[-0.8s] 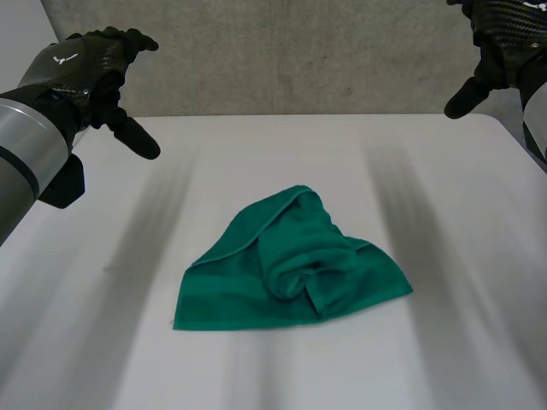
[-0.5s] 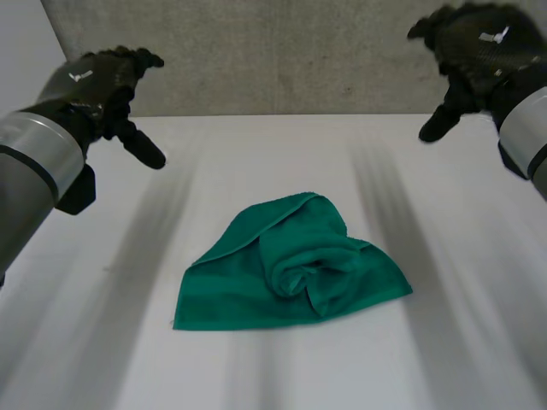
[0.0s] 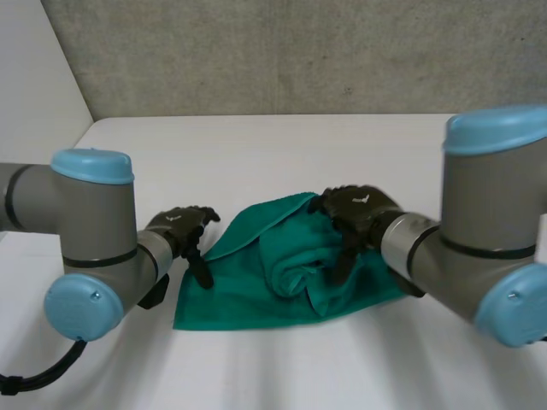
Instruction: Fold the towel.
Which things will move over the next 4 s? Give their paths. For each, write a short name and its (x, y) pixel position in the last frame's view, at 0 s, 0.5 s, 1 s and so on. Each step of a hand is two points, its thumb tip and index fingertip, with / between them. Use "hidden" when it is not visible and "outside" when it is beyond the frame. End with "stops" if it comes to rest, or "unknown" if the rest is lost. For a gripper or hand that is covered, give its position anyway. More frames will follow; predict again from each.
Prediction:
green towel: (289, 272) (300, 250) (293, 195) (279, 160) (285, 200) (283, 188) (283, 160) (285, 108) (286, 56)
left robot hand: (208, 284)/(218, 220) (211, 268)/(217, 226) (196, 178)/(200, 156) (179, 97)/(182, 83) (191, 148)/(194, 133) (193, 132)/(197, 112) (187, 108)/(191, 86) (168, 72)/(171, 52) (149, 36)/(152, 17)
right robot hand: (336, 282)/(309, 211) (336, 191)/(320, 152) (362, 107)/(348, 81) (390, 127)/(374, 99) (378, 214)/(364, 194) (383, 185)/(372, 164) (394, 147)/(383, 123) (412, 96)/(401, 66) (430, 44)/(419, 10)

